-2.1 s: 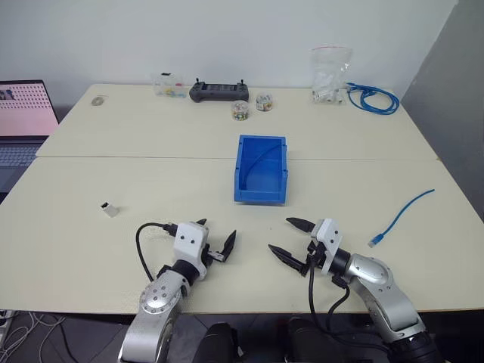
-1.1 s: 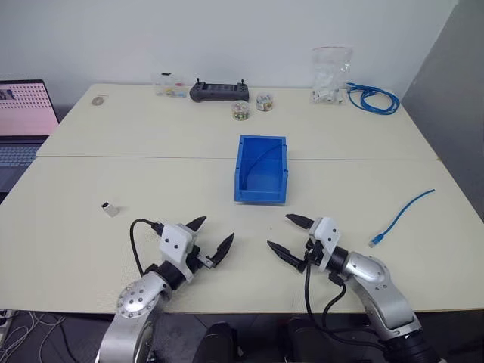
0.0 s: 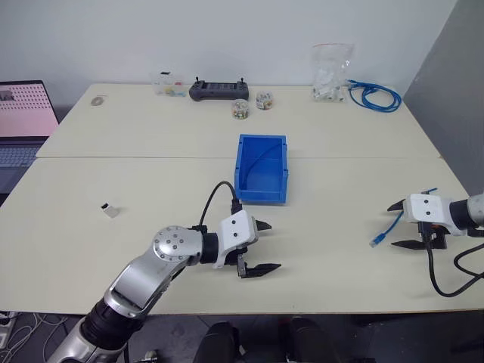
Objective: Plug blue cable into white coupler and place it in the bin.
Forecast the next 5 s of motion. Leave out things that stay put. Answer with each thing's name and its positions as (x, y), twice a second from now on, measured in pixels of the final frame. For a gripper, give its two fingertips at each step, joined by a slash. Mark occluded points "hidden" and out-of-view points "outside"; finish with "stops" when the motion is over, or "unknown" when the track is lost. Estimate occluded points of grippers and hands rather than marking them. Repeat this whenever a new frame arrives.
short blue network cable: (400, 215) (400, 215) (383, 218) (326, 234) (287, 250) (283, 253) (284, 253) (284, 253) (284, 253) (285, 253) (301, 223)
left gripper: (272, 227)/(282, 265) (276, 225)/(285, 263) (245, 231)/(255, 266) (208, 235)/(218, 269) (195, 240)/(203, 276) (196, 240)/(201, 277) (205, 229)/(209, 265) (216, 227)/(219, 262) (226, 237)/(225, 262) (230, 243)/(229, 254) (246, 229)/(246, 235)
right gripper: (386, 210)/(390, 244) (386, 223)/(390, 236) (360, 229)/(361, 232) (296, 242)/(297, 245) (253, 253)/(255, 257) (244, 241)/(246, 255) (260, 231)/(262, 260) (281, 226)/(279, 261) (290, 223)/(283, 257) (290, 224)/(283, 259) (292, 230)/(285, 264)

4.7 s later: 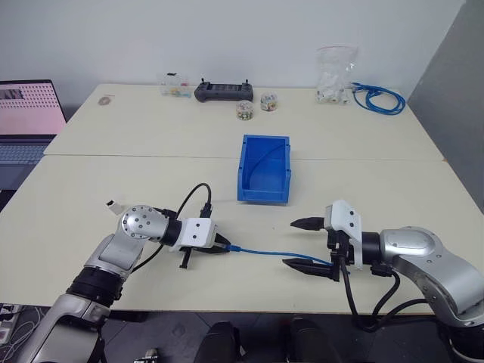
short blue network cable: (286, 253) (311, 203) (330, 179) (341, 176) (345, 178) (345, 180) (350, 177) (343, 178) (338, 178) stops
left gripper: (231, 244)/(230, 250) (255, 218)/(257, 224) (269, 208)/(270, 214) (273, 208)/(274, 214) (273, 211)/(275, 217) (267, 218)/(268, 227) (245, 222)/(250, 244) (147, 219)/(178, 224) (102, 214)/(142, 208) (99, 211)/(132, 200) (108, 210)/(126, 201)
right gripper: (290, 225)/(282, 260) (294, 233)/(287, 267) (285, 209)/(278, 236) (272, 195)/(270, 213) (268, 199)/(269, 209) (269, 201)/(268, 207) (277, 197)/(275, 202) (271, 198)/(270, 203) (268, 199)/(266, 204) stops

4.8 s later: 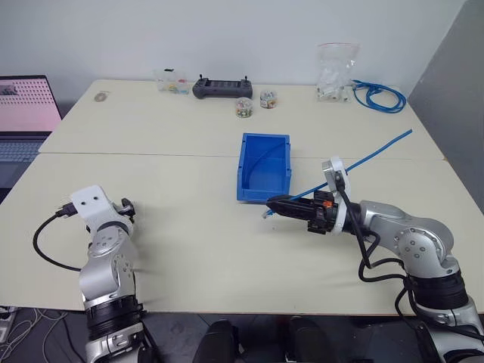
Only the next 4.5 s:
short blue network cable: (337, 178) (339, 177) (346, 178) (334, 187) (322, 195) (293, 203) (286, 200) (280, 197) (297, 160) (317, 112)
white coupler: hidden hidden hidden hidden (246, 254) (247, 255) (246, 256) (245, 256) (248, 216) (251, 165)
left gripper: (104, 210)/(124, 200) (114, 209)/(130, 202) (142, 205)/(154, 203) (195, 226)/(202, 233) (247, 247)/(249, 262) (248, 248)/(250, 262) (248, 249)/(250, 262) (248, 250)/(250, 263) (237, 235)/(242, 257) (222, 218)/(233, 248)
right gripper: (267, 200)/(265, 204) (269, 200)/(267, 204) (273, 204)/(271, 209) (264, 217)/(263, 223) (256, 231)/(255, 237) (242, 241)/(242, 247) (240, 244)/(241, 250) (237, 247)/(240, 254) (244, 203)/(246, 210) (252, 149)/(253, 154)

